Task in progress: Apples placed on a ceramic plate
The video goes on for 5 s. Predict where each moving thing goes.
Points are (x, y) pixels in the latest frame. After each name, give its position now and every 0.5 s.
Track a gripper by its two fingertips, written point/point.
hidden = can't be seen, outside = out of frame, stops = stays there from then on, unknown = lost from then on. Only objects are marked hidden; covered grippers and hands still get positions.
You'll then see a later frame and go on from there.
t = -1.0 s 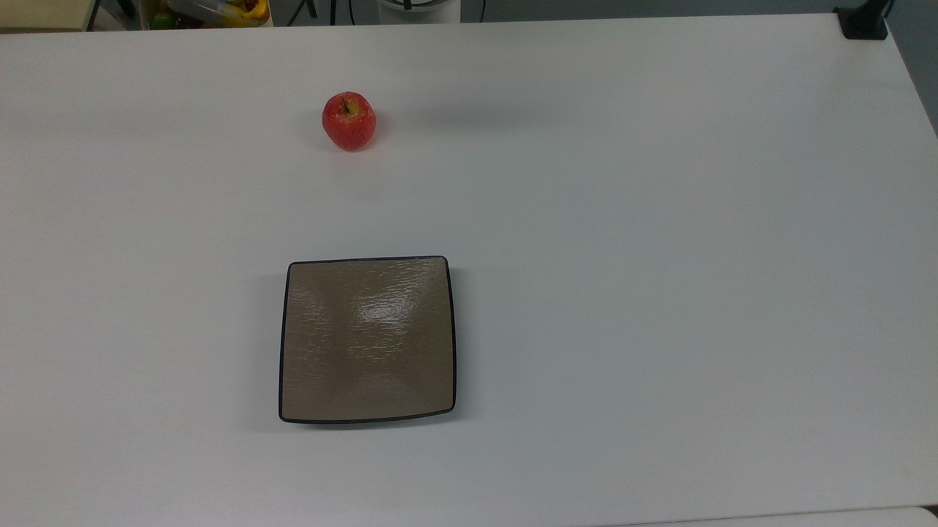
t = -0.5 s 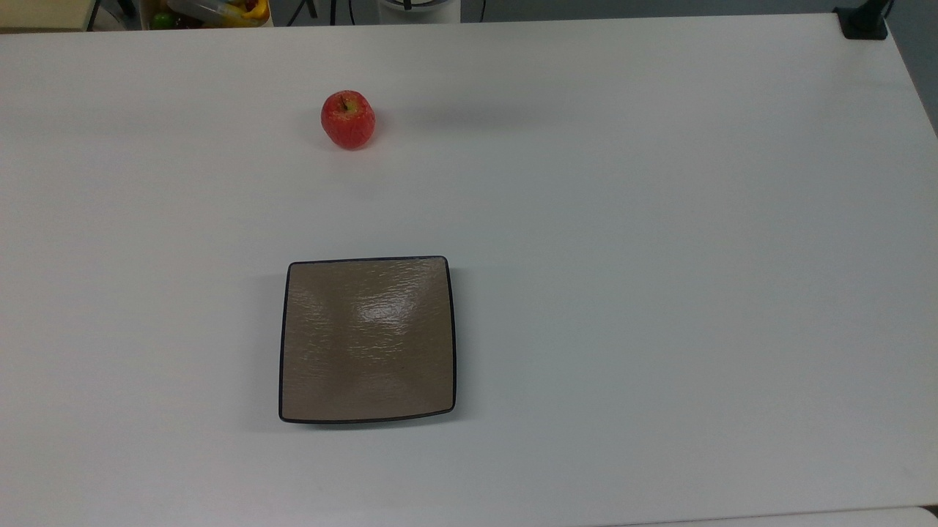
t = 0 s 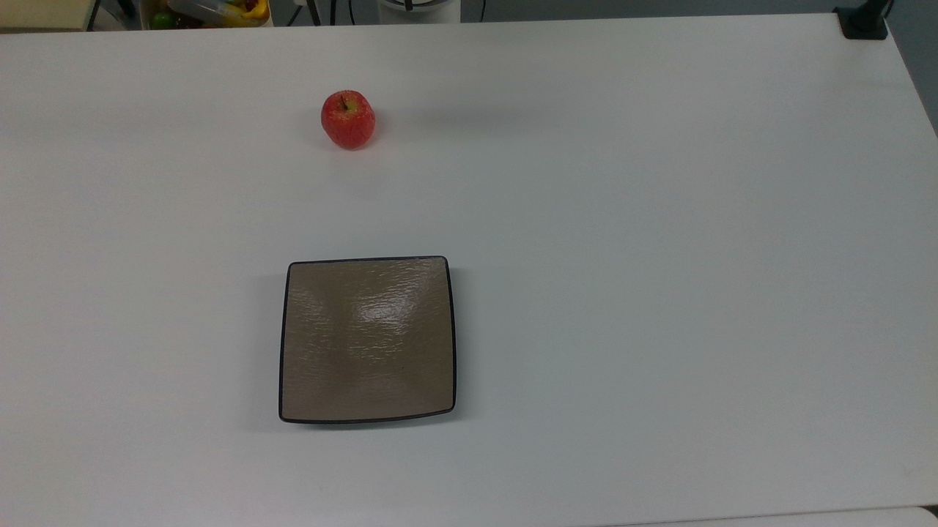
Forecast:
red apple: (349, 120) (349, 120) (349, 120) (349, 120) (349, 120) (352, 119) (350, 120) (337, 114) (322, 60) (325, 56) (335, 163)
gripper: (320, 21)/(403, 7) (321, 40)/(394, 10) (331, 55)/(392, 20) (334, 87)/(386, 52) (328, 121)/(374, 90) (332, 133)/(374, 103) (326, 134)/(359, 110) (315, 129)/(351, 107) (292, 77)/(340, 57) (293, 58)/(348, 35) (307, 168)/(366, 153)

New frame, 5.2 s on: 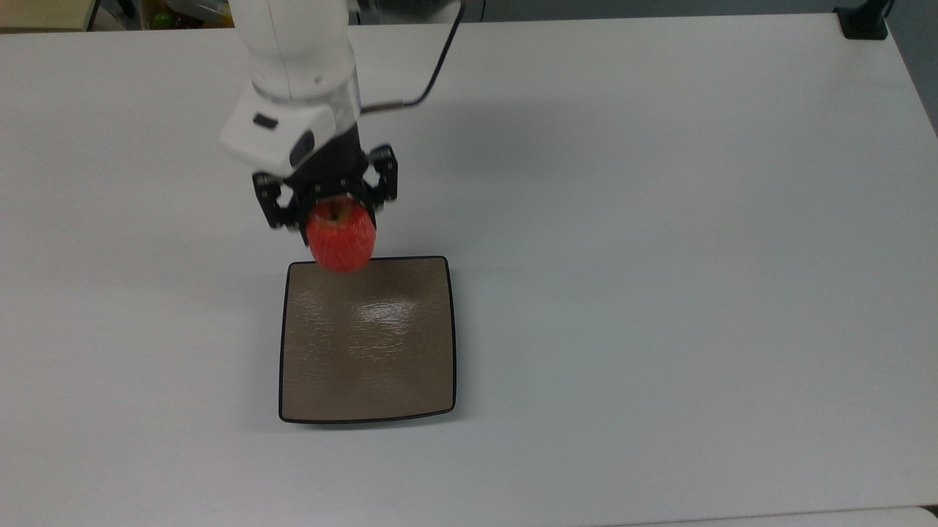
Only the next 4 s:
red apple: (340, 233) (373, 304) (378, 331) (375, 342) stops
gripper: (310, 235)/(368, 221) (346, 311)/(399, 300) (350, 332)/(401, 321) (335, 330)/(402, 316) (320, 271)/(399, 272) (303, 102)/(393, 111) outside/(409, 12) outside/(435, 5) (355, 7)/outside

